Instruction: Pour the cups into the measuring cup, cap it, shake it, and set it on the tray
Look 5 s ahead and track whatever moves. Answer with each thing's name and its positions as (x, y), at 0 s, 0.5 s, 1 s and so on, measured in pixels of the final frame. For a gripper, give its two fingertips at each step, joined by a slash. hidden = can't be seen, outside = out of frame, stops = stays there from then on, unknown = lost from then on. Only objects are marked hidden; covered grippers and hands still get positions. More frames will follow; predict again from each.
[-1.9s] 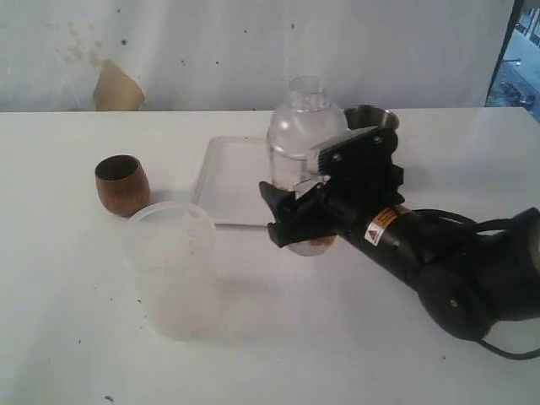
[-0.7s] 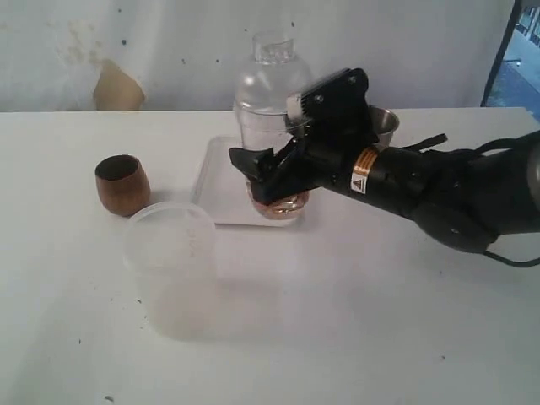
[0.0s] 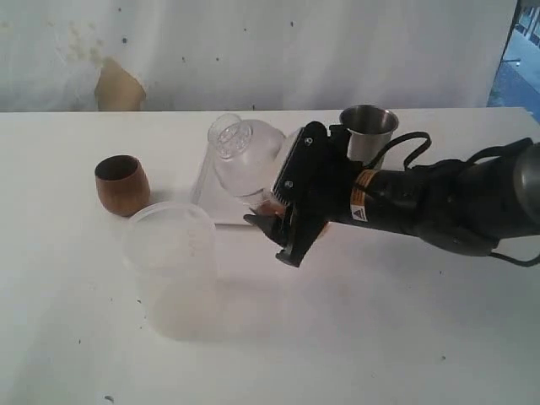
clear plastic shaker with lid: (267, 175) (261, 161) (257, 153) (252, 158) (240, 155) (234, 154) (232, 159) (226, 154) (220, 142) (217, 142) (219, 149)
robot's right gripper: (245, 203)/(273, 139) (243, 180)/(267, 113) (244, 176)/(258, 108) (247, 177)/(252, 108) (245, 169)/(244, 101) (236, 169)/(227, 101) (236, 169)/(221, 103) (239, 166)/(219, 101) (223, 148)/(208, 76) (222, 142)/(202, 70) (224, 148)/(196, 81)

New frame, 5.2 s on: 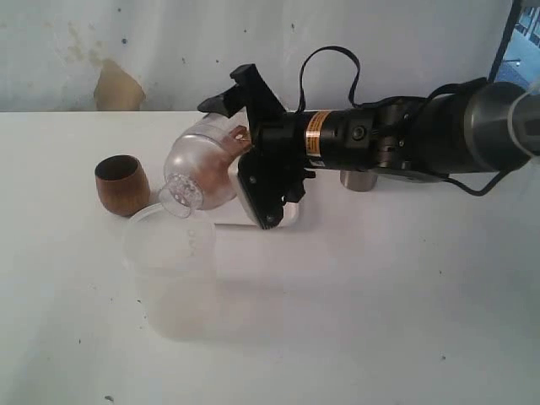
clear plastic shaker with lid: (220, 152) (221, 154) (223, 151) (223, 148) (223, 146) (222, 145) (222, 143) (223, 143) (222, 141) (219, 138) (218, 138)
robot's right gripper: (227, 148)/(196, 83) (229, 147)/(195, 85) (230, 143)/(195, 82) (231, 139)/(195, 80) (231, 139)/(194, 80) (230, 137)/(192, 80) (231, 135)/(192, 79) (231, 133)/(191, 79) (231, 130)/(190, 77) (227, 127)/(184, 74) (227, 125)/(183, 75)

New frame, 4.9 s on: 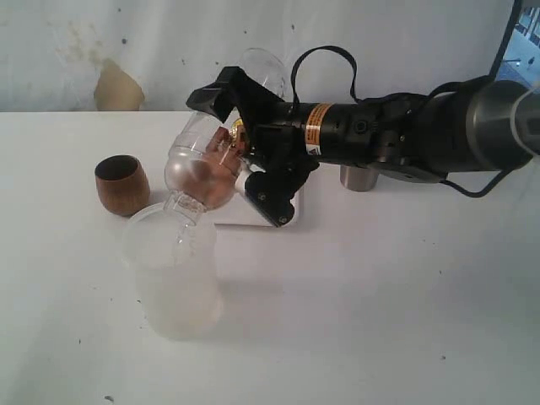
clear plastic shaker with lid: (219, 138) (217, 137) (217, 135) (215, 134) (214, 133) (215, 132) (215, 131) (214, 130) (212, 121) (197, 116) (193, 118)
robot's right gripper: (227, 126)/(184, 75) (223, 122)/(179, 72) (222, 119)/(176, 72) (222, 118)/(175, 73) (217, 113)/(169, 70) (217, 111)/(168, 71) (217, 110)/(168, 72) (216, 107)/(166, 73) (210, 97)/(162, 57) (208, 88)/(159, 46) (196, 94)/(141, 60)

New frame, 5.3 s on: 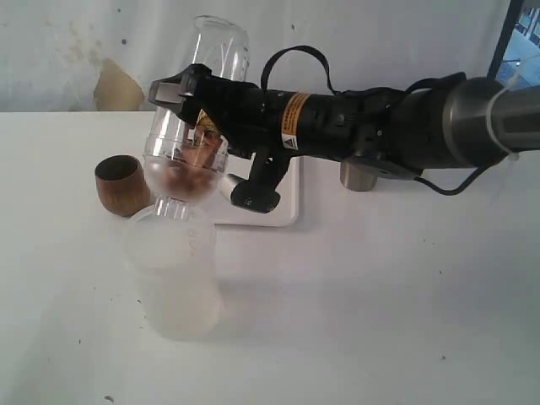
clear plastic shaker with lid: (196, 121) (194, 122) (194, 122) (195, 122) (195, 122) (194, 122) (192, 125) (191, 127) (192, 115) (224, 85) (305, 61)
robot's right gripper: (195, 95)/(140, 63) (194, 96)/(138, 65) (195, 96)/(138, 65) (195, 96)/(139, 66) (195, 96)/(139, 66) (194, 98)/(139, 64) (193, 101)/(136, 70) (192, 102)/(134, 71) (192, 104)/(136, 68) (224, 53)/outside (263, 50)/(312, 44)

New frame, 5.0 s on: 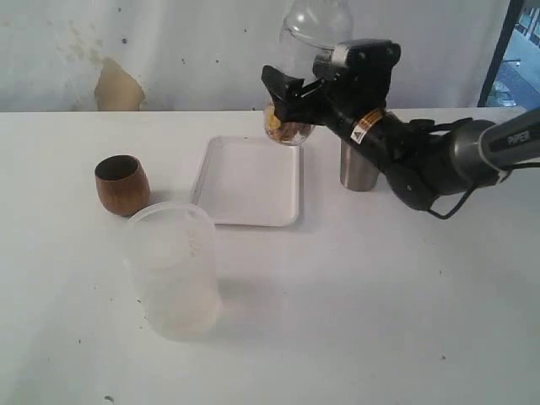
clear plastic shaker with lid: (305, 61) (270, 110) (254, 131) (253, 136) stops
robot's right gripper: (263, 50)/(312, 44) (237, 108)/(280, 92) (218, 131)/(260, 110) (218, 139)/(259, 118) (211, 146)/(258, 114) (210, 129)/(258, 95) (215, 104)/(267, 70) (206, 9)/outside outside outside outside

